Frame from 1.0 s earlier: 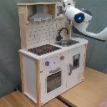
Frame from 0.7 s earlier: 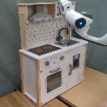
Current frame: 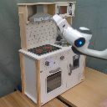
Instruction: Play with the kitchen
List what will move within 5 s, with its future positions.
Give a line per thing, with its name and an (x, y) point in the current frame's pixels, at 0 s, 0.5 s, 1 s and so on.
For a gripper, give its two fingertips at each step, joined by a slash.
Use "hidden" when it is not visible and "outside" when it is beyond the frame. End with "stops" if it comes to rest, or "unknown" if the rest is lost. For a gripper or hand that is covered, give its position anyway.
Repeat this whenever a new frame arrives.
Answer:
gripper: (54, 19)/(57, 27) (53, 30)/(58, 37) (53, 37)/(59, 42) (54, 44)/(60, 47) (54, 51)/(61, 51) (56, 54)/(63, 54) (57, 57)/(63, 55) (56, 59)/(63, 56) (54, 62)/(60, 58) (49, 63)/(56, 59) (45, 63)/(52, 60)

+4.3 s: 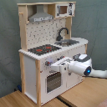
gripper: (51, 63)/(57, 59) (47, 63)/(53, 60) (44, 65)/(50, 62) (44, 64)/(47, 63) (47, 63)/(47, 63) stops

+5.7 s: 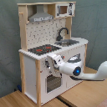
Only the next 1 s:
gripper: (46, 63)/(47, 64) (46, 60)/(49, 68) (50, 59)/(52, 67)

